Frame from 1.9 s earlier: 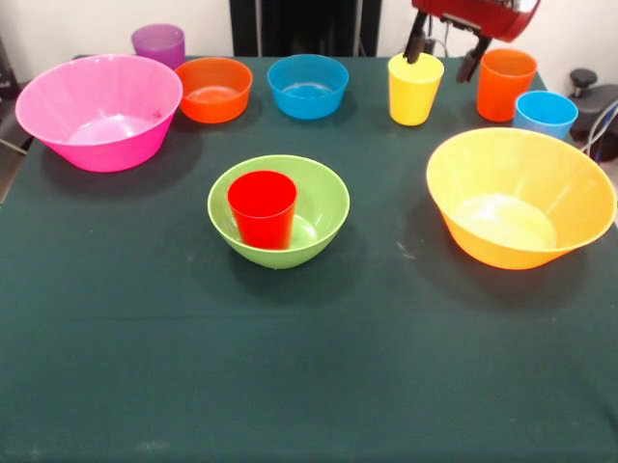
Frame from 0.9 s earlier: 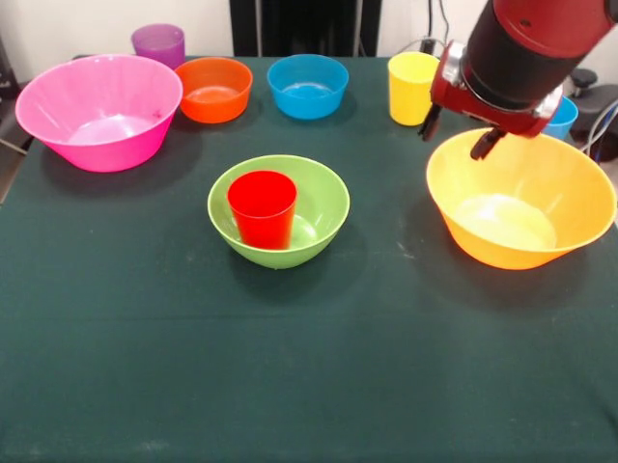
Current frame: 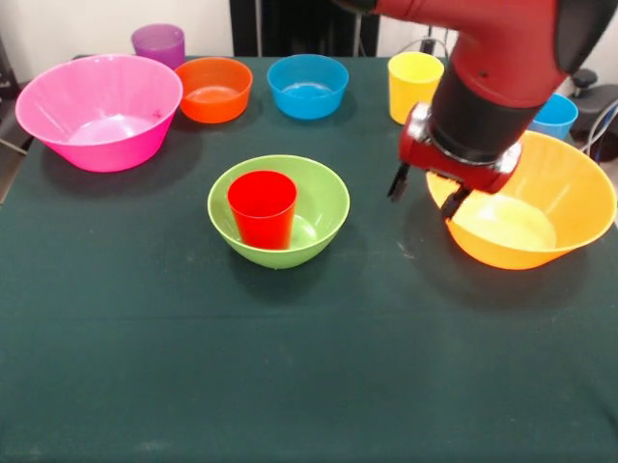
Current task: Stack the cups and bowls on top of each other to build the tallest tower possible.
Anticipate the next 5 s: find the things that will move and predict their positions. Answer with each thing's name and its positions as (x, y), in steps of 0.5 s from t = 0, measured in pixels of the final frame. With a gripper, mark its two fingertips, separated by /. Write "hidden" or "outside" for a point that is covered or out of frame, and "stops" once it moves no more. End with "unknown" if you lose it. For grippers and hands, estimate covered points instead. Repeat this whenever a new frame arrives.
gripper: (442, 214)/(405, 198) (412, 231)/(378, 216) (404, 224)/(371, 209) (399, 201)/(366, 186) (411, 147)/(375, 130) (420, 122)/(381, 105) (424, 126)/(386, 109) (444, 128)/(407, 112) (445, 131)/(408, 115) (442, 140)/(406, 124) (458, 144)/(420, 129)

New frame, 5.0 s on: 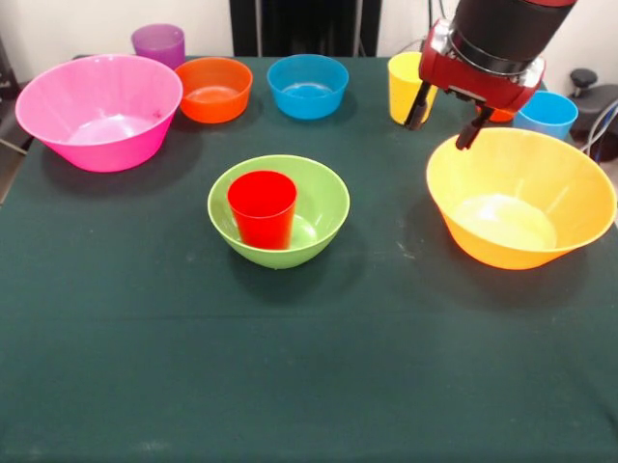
gripper: (458, 144)/(420, 129) (468, 146)/(430, 131) (450, 161)/(414, 146) (419, 184)/(386, 169) (413, 185)/(381, 170) (413, 187)/(381, 172) (418, 186)/(385, 171) (440, 182)/(406, 167) (459, 179)/(425, 165) (456, 185)/(422, 170) (442, 205)/(410, 191)

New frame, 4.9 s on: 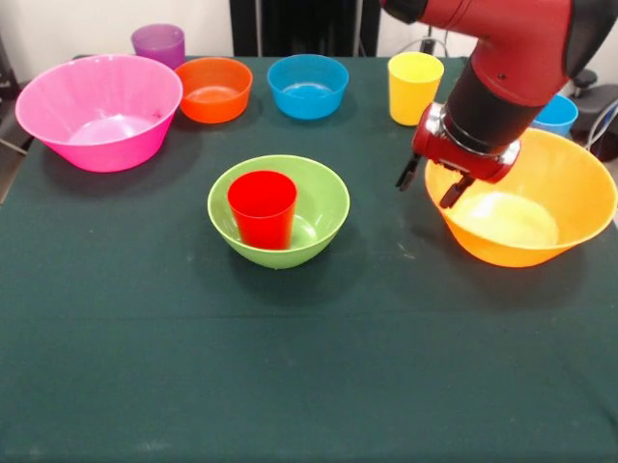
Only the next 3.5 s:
large yellow bowl: (520, 195) (508, 193) (509, 193) (510, 193) (510, 193) (510, 194) stops

